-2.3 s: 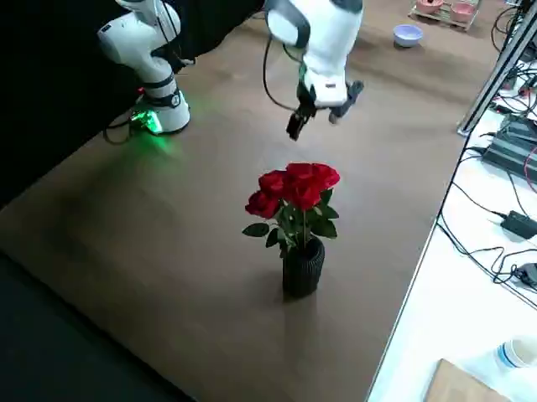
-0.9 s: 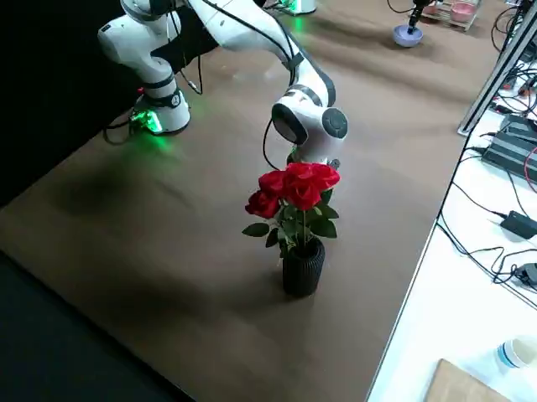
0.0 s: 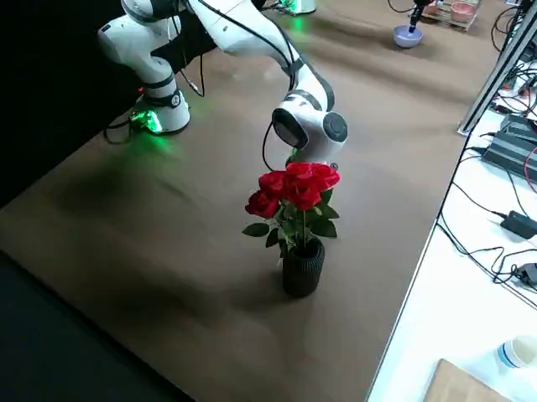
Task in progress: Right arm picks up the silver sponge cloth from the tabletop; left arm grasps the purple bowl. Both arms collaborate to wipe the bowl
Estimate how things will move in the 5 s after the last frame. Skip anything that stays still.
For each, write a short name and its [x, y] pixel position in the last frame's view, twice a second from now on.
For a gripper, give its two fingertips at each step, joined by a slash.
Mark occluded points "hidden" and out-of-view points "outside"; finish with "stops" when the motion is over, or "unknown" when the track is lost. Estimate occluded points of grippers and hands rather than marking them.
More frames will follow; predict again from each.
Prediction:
purple bowl: [408, 36] [407, 39] [407, 43] hidden hidden [351, 93] stops
silver sponge cloth: hidden hidden [322, 146] [331, 124] [337, 105] [341, 87] [344, 81] [347, 86] [349, 90] stops
robot's left gripper: [411, 30]/[412, 29] [415, 28]/[415, 28] [407, 35]/[407, 35] [379, 48]/[380, 48] [358, 73]/[358, 73] [354, 83]/[354, 83] stops
robot's right gripper: [283, 183]/[283, 183] [298, 171]/[299, 171] [320, 144]/[320, 143] [326, 129]/[327, 128] [342, 82]/[343, 81] [342, 77]/[343, 77] [345, 84]/[346, 83] [347, 87]/[347, 87] [345, 95]/[346, 95] stops

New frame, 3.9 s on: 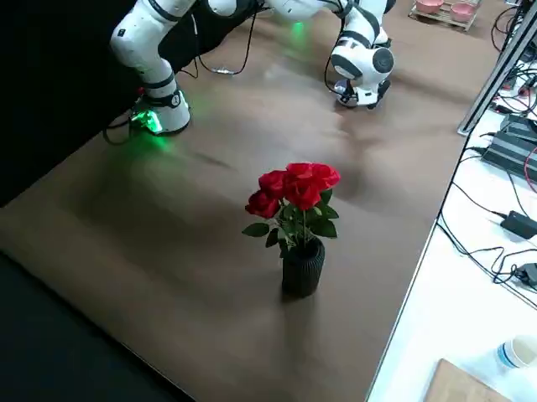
purple bowl: [349, 93] [349, 93] [348, 93] [348, 93] [350, 93] [353, 94] [355, 94] [357, 94] [384, 66] [406, 42] [413, 33]
silver sponge cloth: [349, 90] [348, 90] [348, 90] [347, 90] hidden hidden hidden [352, 90] [321, 134] [298, 169] [295, 177]
robot's left gripper: [355, 84]/[355, 83] [355, 84]/[355, 83] [355, 84]/[355, 83] [353, 84]/[353, 84] [354, 84]/[354, 84] [356, 84]/[356, 84] [357, 84]/[357, 84] [362, 83]/[362, 83] [391, 54]/[391, 53] [411, 31]/[411, 31] [417, 25]/[418, 25]
robot's right gripper: [345, 95]/[345, 95] [348, 93]/[348, 93] [346, 93]/[347, 92] [340, 97]/[340, 96] [345, 98]/[345, 97] [352, 97]/[352, 97] [359, 95]/[359, 95] [352, 90]/[353, 89] [324, 139]/[324, 138] [292, 172]/[293, 172] [285, 178]/[292, 169]

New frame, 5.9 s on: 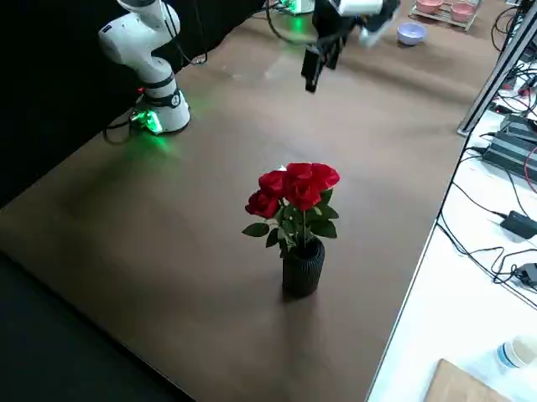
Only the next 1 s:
robot's right gripper: [310, 81]/[329, 60] [297, 67]/[316, 47] [292, 62]/[311, 42]

